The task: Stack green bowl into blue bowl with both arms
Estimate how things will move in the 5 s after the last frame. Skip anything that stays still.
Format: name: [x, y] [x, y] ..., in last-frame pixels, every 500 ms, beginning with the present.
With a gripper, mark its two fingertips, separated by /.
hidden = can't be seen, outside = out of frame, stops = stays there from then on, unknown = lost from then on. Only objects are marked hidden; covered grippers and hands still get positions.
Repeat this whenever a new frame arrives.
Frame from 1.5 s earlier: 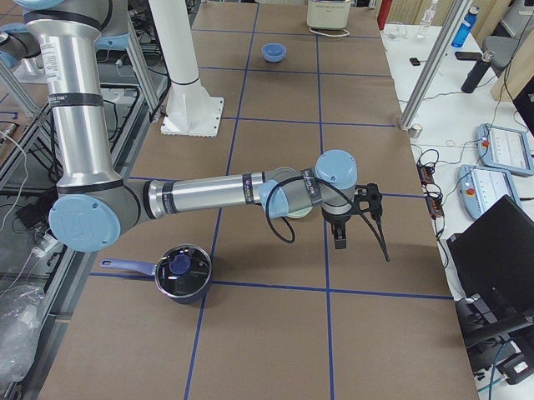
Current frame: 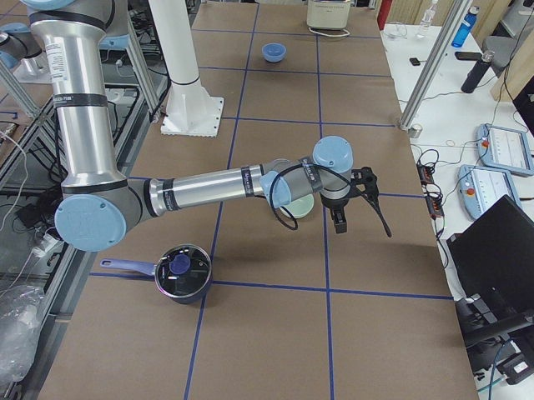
blue bowl: [274, 53] [274, 53] [274, 53] [274, 53] [274, 53] [274, 53] [275, 53] [277, 54] [281, 56] [286, 66] [289, 81]
robot's left gripper: outside/[299, 4] [295, 14]/[293, 19] [288, 27]/[287, 32] [283, 36]/[282, 42] [279, 42]/[277, 48] [277, 46]/[275, 52] [277, 48]/[275, 53] [276, 52]/[276, 52] [277, 54]/[277, 54] [287, 62]/[287, 62] [285, 78]/[285, 78]
robot's right gripper: [332, 202]/[339, 228] [333, 193]/[341, 218] [329, 190]/[336, 214] [322, 196]/[329, 219] [321, 196]/[328, 219] [321, 196]/[328, 219] [321, 196]/[328, 219] [321, 196]/[328, 218] [316, 198]/[323, 220] [309, 202]/[316, 223] [303, 204]/[310, 225]

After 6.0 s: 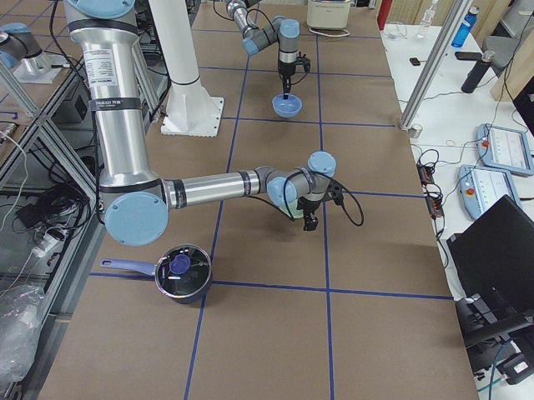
green bowl: [295, 202] [296, 202] [297, 201] [302, 194] [310, 182] [317, 169] [310, 147] [304, 125] [298, 113] [291, 109] [286, 105]
robot's left gripper: [283, 100]/[283, 101] [282, 103]/[282, 104] [283, 105]/[283, 106] [283, 107]/[283, 108] [283, 109]/[284, 109] [283, 104]/[284, 108] [291, 72]/[291, 79] [302, 36]/[299, 43] [303, 15]/[299, 21] [300, 8]/[295, 15] [299, 5]/[294, 11]
robot's right gripper: [299, 210]/[305, 229] [299, 215]/[302, 224] [300, 218]/[301, 219] [308, 203]/[308, 204] [313, 190]/[314, 191] [318, 181]/[318, 182] [317, 155]/[317, 156] [303, 133]/[303, 134] [292, 123]/[292, 123] [284, 116]/[284, 117] [282, 115]/[282, 116]

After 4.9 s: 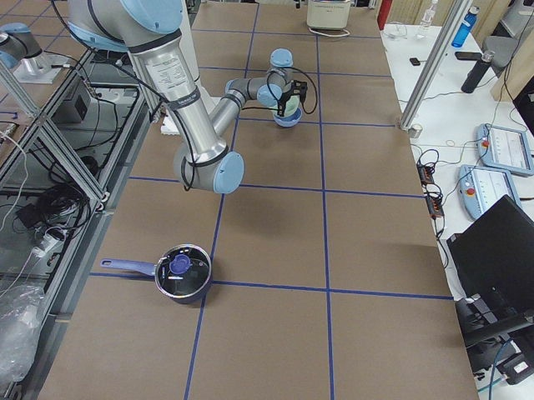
robot's left gripper: [299, 5]/[294, 11] [298, 3]/[293, 10] [298, 3]/[293, 10] [298, 2]/[293, 9] [298, 2]/[293, 9] [298, 2]/[293, 9] [298, 3]/[293, 9] [298, 1]/[293, 7] outside/[295, 2] stops
robot's right gripper: [282, 115]/[282, 116] [284, 117]/[284, 117] [287, 118]/[286, 119] [287, 118]/[287, 119] [287, 119]/[287, 119] [287, 118]/[287, 119] [288, 116]/[288, 121] [297, 107]/[295, 123] [328, 115]/[329, 133] [347, 145]/[351, 167] [343, 184]/[348, 210]

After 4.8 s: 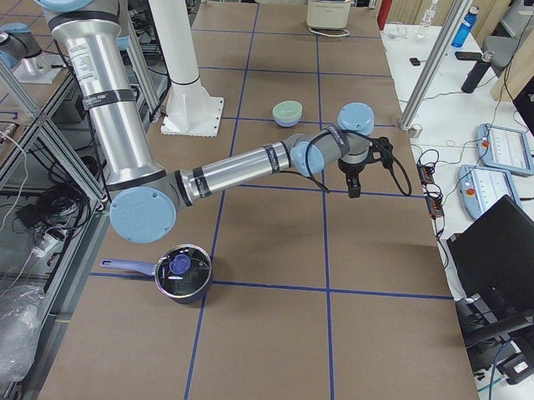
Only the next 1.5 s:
robot's right gripper: [347, 170]/[352, 195] [339, 195]/[343, 222] [339, 202]/[343, 229] [339, 202]/[343, 229]

